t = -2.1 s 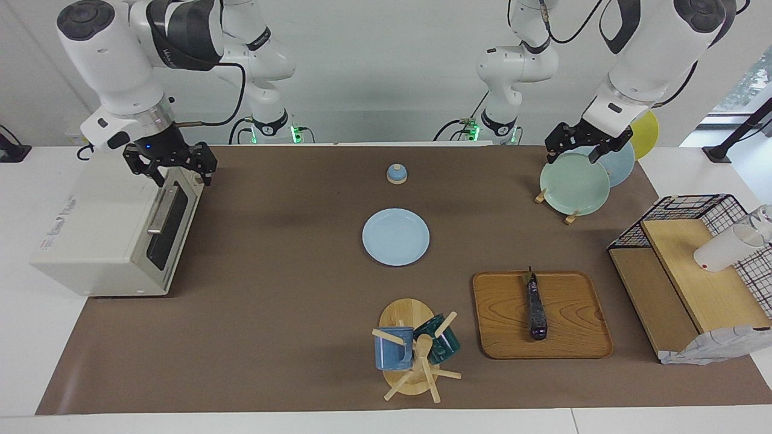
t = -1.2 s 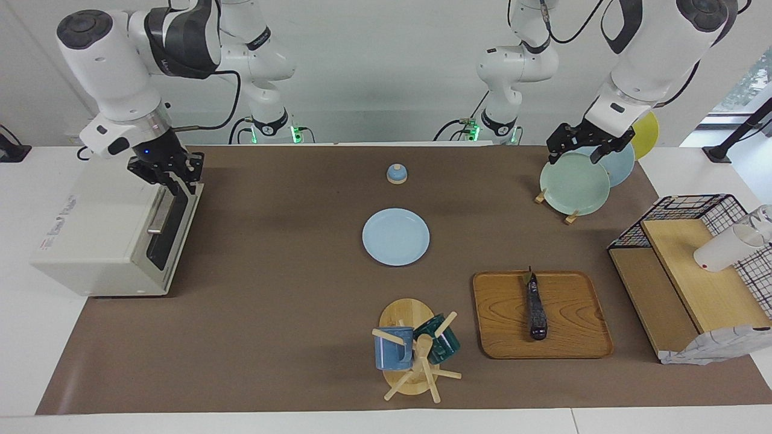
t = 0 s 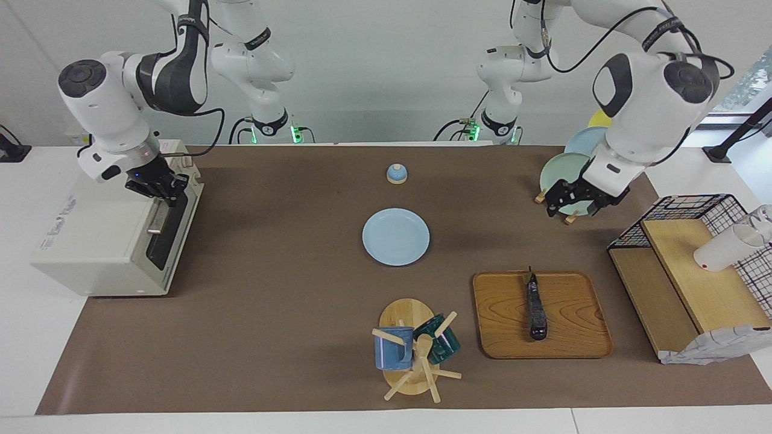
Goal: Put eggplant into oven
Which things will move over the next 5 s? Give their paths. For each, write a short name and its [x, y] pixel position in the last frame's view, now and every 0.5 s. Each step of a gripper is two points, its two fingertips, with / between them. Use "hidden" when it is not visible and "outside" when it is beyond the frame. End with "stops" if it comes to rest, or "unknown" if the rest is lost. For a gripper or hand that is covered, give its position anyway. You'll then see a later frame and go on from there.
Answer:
dark purple eggplant: [536, 309] [536, 309] [536, 309] [536, 309] [535, 302] [519, 261] [442, 224] [399, 220] [396, 227] stops
oven door with glass window: [172, 229] [172, 229] [176, 229] [186, 231] [204, 238] [210, 244] stops
robot's left gripper: [553, 212]/[590, 211] [548, 269]/[583, 269] [532, 301]/[567, 303] [519, 302]/[552, 305] [530, 305]/[540, 306] [517, 257]/[528, 258] [429, 217]/[440, 217] [390, 220]/[400, 221] [387, 223]/[405, 224] [424, 226]/[457, 226] [512, 225]/[547, 225]
robot's right gripper: [172, 204]/[172, 204] [167, 203]/[167, 203] [168, 204]/[168, 204] [212, 220]/[212, 220] [240, 247]/[241, 247] [251, 247]/[251, 247] [222, 208]/[226, 208] [224, 206]/[238, 205] [244, 206]/[263, 204] [273, 206]/[292, 203] [381, 206]/[405, 203]

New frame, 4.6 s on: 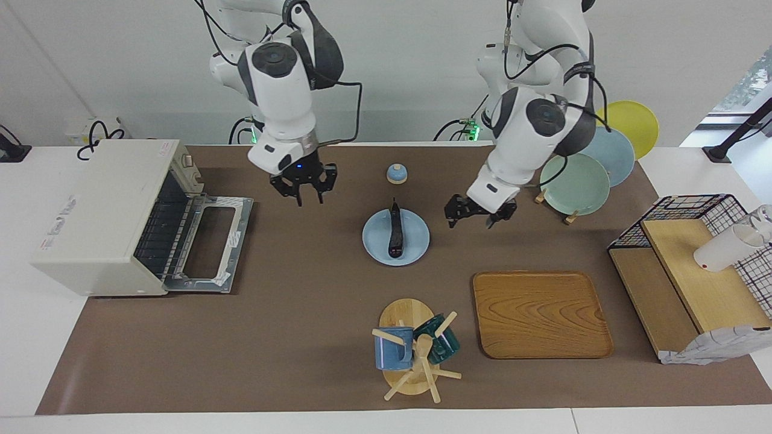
dark purple eggplant: [396, 231] [396, 231] [394, 231] [380, 229] [311, 224] [212, 225] [170, 230] stops
light blue plate: [396, 236] [396, 236] [394, 236] [382, 234] [316, 227] [220, 224] [180, 228] stops
robot's left gripper: [454, 226]/[487, 226] [526, 220]/[562, 221] [551, 185]/[589, 183] [555, 158]/[595, 157] [555, 169]/[594, 167] stops
robot's right gripper: [302, 204]/[321, 202] [408, 216]/[430, 213] [417, 239]/[435, 235] [418, 230]/[419, 230] [355, 225]/[357, 225] [246, 213]/[247, 213] [205, 222]/[206, 222] [203, 222]/[208, 222] [221, 225]/[227, 225] [256, 236]/[256, 236] [256, 244]/[256, 244]

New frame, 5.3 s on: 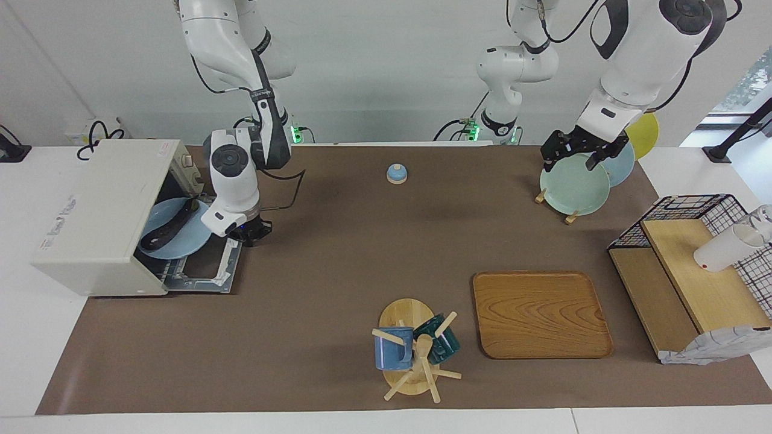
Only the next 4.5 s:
light blue plate: [176, 229] [169, 227] [155, 227] [149, 227] stops
oven door with glass window: [210, 244] [198, 237] [179, 229] [173, 229] stops
robot's right gripper: [249, 245]/[249, 245] [240, 237]/[240, 237] [188, 212]/[189, 212] [176, 206]/[186, 204] [162, 197]/[202, 190] [162, 191]/[205, 188] [163, 175]/[207, 174] [155, 171]/[200, 171] stops

